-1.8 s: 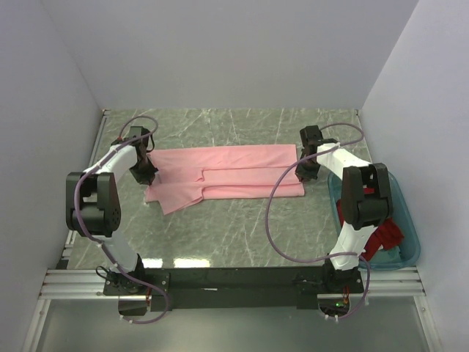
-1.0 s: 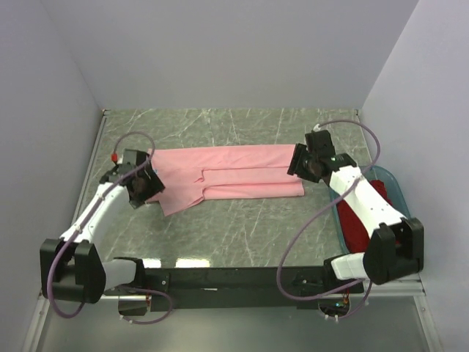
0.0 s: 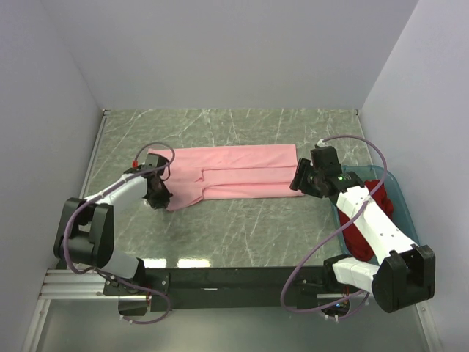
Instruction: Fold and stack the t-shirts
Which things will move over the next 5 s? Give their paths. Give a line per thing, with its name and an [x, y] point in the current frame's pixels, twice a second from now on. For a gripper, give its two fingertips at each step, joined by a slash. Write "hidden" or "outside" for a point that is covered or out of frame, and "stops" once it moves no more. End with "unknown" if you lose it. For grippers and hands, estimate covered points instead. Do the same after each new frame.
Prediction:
robot's left gripper: [166, 205]/[166, 205] [171, 163]/[171, 163] [176, 154]/[176, 154] [177, 156]/[177, 156] [177, 156]/[178, 156] [169, 155]/[177, 152] [149, 166]/[163, 157] [143, 190]/[152, 183] [144, 199]/[152, 194] stops
robot's right gripper: [290, 186]/[305, 190] [291, 187]/[306, 191] [291, 189]/[306, 193] [290, 192]/[305, 195] [288, 190]/[302, 194] [288, 187]/[300, 192] [287, 175]/[299, 180] [290, 172]/[301, 177] [289, 175]/[299, 180] [292, 175]/[294, 176] [293, 173]/[297, 175]

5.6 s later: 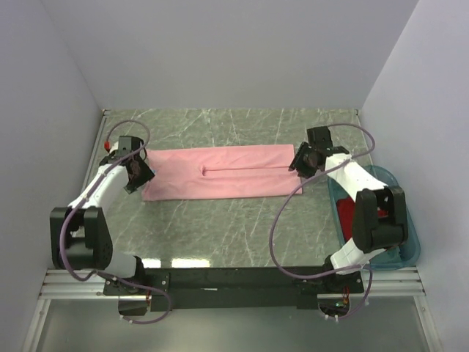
pink t-shirt: [222, 173] [222, 173] [218, 174] [218, 175] [220, 176] [224, 180] [227, 181] [225, 179] [227, 181] [227, 189] [224, 197]
robot's left gripper: [137, 189]/[149, 180] [149, 193]/[155, 189] [144, 196]/[155, 188] [154, 181]/[167, 172] [162, 193]/[175, 186] [165, 174]/[181, 168] [170, 150]/[192, 149] [164, 134]/[187, 131] [157, 148]/[181, 140] [147, 166]/[171, 156] [156, 169]/[179, 161]
robot's right gripper: [289, 169]/[298, 174] [289, 186]/[297, 190] [294, 189]/[302, 193] [273, 177]/[282, 178] [261, 195]/[271, 193] [242, 226]/[250, 221] [209, 243]/[216, 236] [231, 218]/[239, 213] [238, 225]/[243, 221] [219, 243]/[223, 238] [216, 235]/[224, 229]

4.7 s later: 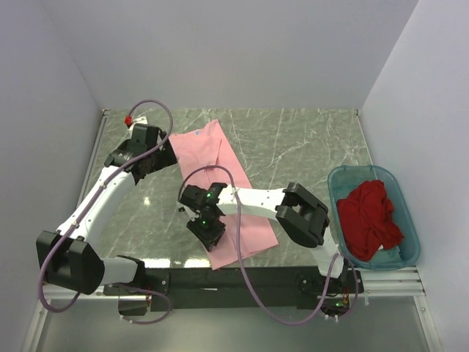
pink t-shirt: [224, 197] [224, 197] [224, 197] [223, 185] [223, 179] stops
robot's left gripper: [147, 168]/[171, 158] [173, 166]/[191, 161] [192, 162]/[208, 159] [198, 148]/[216, 146] [188, 141]/[210, 136] [166, 210]/[190, 201] [178, 238]/[201, 230] [189, 242]/[208, 237] [199, 244]/[205, 243] [204, 251]/[204, 251] [201, 220]/[201, 220]
robot's right gripper: [209, 251]/[214, 245] [243, 211]/[253, 208] [256, 211]/[266, 209] [254, 209]/[264, 208] [258, 214]/[270, 213] [261, 225]/[271, 225] [260, 230]/[268, 230] [261, 231]/[261, 231] [261, 231]/[261, 231] [265, 238]/[265, 238] [257, 214]/[257, 214]

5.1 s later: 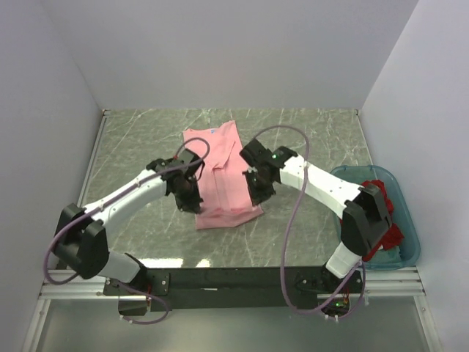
pink t-shirt: [221, 177] [221, 173] stops
robot's left gripper: [200, 212]/[200, 212] [192, 182]/[192, 182] [191, 175]/[191, 175] [187, 180]/[194, 178] [183, 177]/[203, 171] [206, 201]/[213, 200] [208, 206]/[215, 205] [204, 211]/[214, 210] [191, 178]/[197, 175] [188, 171]/[191, 169] [183, 169]/[189, 165]
robot's right gripper: [255, 205]/[255, 205] [252, 174]/[252, 174] [247, 168]/[247, 168] [243, 166]/[248, 165] [247, 173]/[254, 172] [232, 184]/[234, 184] [228, 176]/[230, 175] [222, 143]/[228, 143] [227, 163]/[233, 163] [232, 165]/[237, 167] [241, 160]/[245, 163]

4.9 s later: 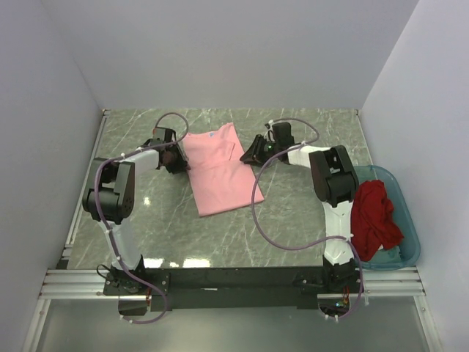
pink t-shirt: [221, 171] [221, 171] [221, 171] [221, 172] [221, 172] [221, 172] [221, 173] [221, 173] [221, 173] [221, 175] [225, 191]
robot's left gripper: [186, 169]/[190, 167] [185, 172]/[192, 167] [204, 212]/[207, 210] [187, 212]/[199, 204] [193, 216]/[205, 211] [199, 217]/[204, 215] [203, 216]/[203, 216] [204, 218]/[204, 218] [204, 218]/[204, 218] [204, 219]/[204, 219] [200, 236]/[200, 236]
robot's right gripper: [240, 159]/[244, 162] [245, 168]/[248, 170] [250, 195]/[254, 197] [256, 190]/[262, 194] [258, 200]/[271, 201] [258, 202]/[272, 203] [257, 203]/[267, 203] [256, 204]/[264, 204] [257, 203]/[265, 203] [257, 204]/[261, 204] [268, 226]/[268, 226]

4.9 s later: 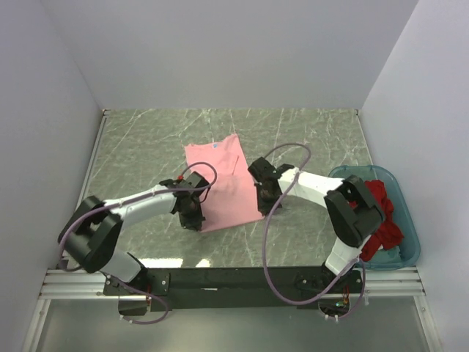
pink t-shirt: [224, 184] [229, 219] [229, 211] [228, 207] [227, 205] [227, 202] [227, 201] stops
robot's left gripper: [200, 229]/[200, 229] [200, 264]/[200, 264] [197, 232]/[197, 232] [192, 216]/[192, 216] [190, 198]/[190, 198] [189, 193]/[189, 193] [191, 186]/[191, 186] [196, 184]/[196, 184] [190, 187]/[194, 185] [193, 191]/[205, 186] [208, 181]/[212, 179]
robot's right gripper: [264, 214]/[264, 214] [279, 243]/[279, 243] [270, 216]/[270, 216] [261, 194]/[261, 194] [255, 177]/[255, 177] [251, 178]/[251, 178] [256, 179]/[256, 179] [260, 180]/[260, 180] [255, 177]/[258, 177] [250, 169]/[258, 168] [237, 170]/[242, 170]

